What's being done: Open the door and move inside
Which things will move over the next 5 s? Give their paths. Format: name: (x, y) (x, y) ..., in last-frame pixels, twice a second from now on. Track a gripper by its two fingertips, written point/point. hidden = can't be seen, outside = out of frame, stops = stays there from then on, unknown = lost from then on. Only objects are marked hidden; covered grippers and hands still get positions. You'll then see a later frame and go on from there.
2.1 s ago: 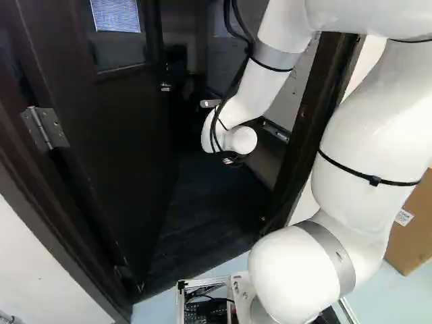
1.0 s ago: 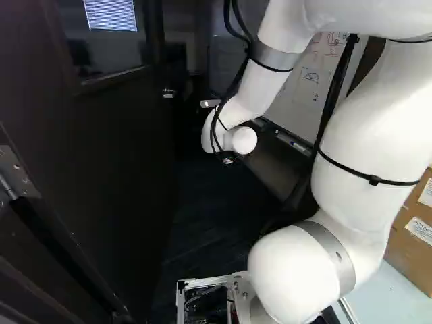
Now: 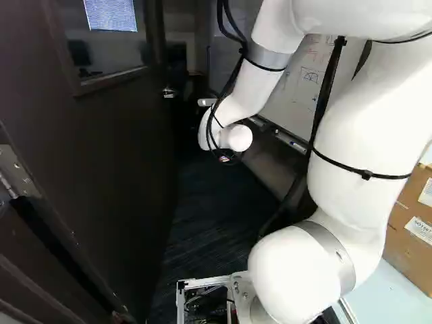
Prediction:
dark brown door with window: (91, 136) (91, 136) (91, 136) (91, 136) (91, 136) (91, 136) (91, 136) (90, 137) (89, 137) (85, 138) (78, 140)
robot's right gripper: (194, 128)/(219, 126) (191, 127)/(217, 126) (187, 127)/(213, 126) (184, 127)/(209, 128) (180, 128)/(206, 129) (173, 129)/(199, 130) (164, 130)/(191, 131) (156, 131)/(184, 131) (149, 131)/(177, 132) (140, 133)/(169, 133) (127, 136)/(157, 135)

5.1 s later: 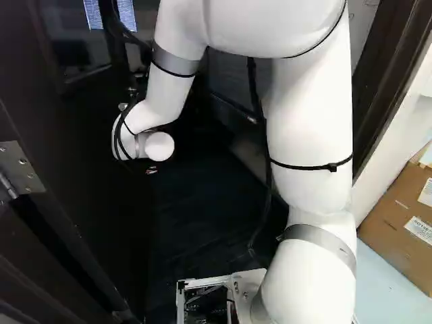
dark brown door with window: (77, 140) (69, 143) (59, 146) (53, 147) stops
robot's right gripper: (124, 137)/(155, 135) (104, 140)/(138, 136) (102, 141)/(136, 136) (116, 139)/(149, 135) (125, 135)/(156, 131) (134, 133)/(163, 128) (142, 131)/(170, 126) (154, 128)/(181, 124) (165, 126)/(191, 123) (176, 124)/(201, 122) (185, 122)/(209, 121)

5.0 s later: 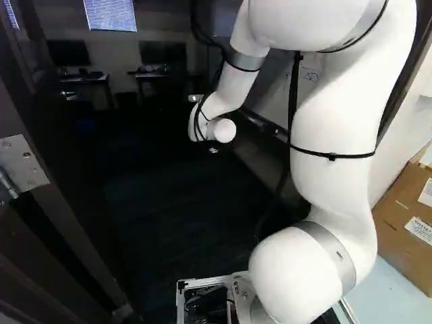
dark brown door with window: (53, 147) (53, 147) (53, 147) (53, 147) (53, 147) (53, 147) (54, 146) (62, 141) (77, 132) (94, 129) (105, 128)
robot's right gripper: (185, 122)/(209, 121) (191, 122)/(215, 119) (197, 123)/(220, 119) (205, 125)/(228, 121) (214, 128)/(239, 125) (222, 133)/(248, 131) stops

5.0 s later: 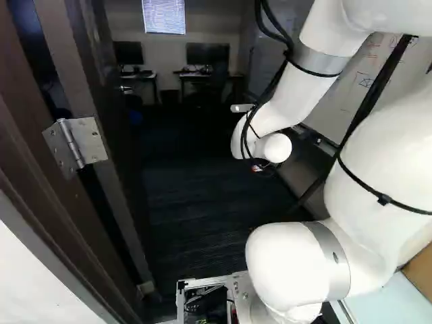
dark brown door with window: (105, 128) (113, 130) (96, 137) (80, 148) (72, 160) (67, 170) (62, 176) (57, 188) (50, 207) (41, 241) (34, 267)

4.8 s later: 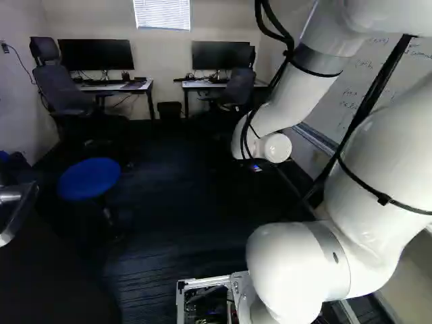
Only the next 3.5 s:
dark brown door with window: (35, 265) (33, 271) (30, 277) (28, 282) stops
robot's right gripper: (224, 134)/(251, 132) (224, 134)/(251, 132) (224, 134)/(251, 132) (224, 134)/(251, 132) (224, 135)/(251, 133) (224, 139)/(251, 137) (223, 145)/(252, 143) (224, 147)/(253, 145)

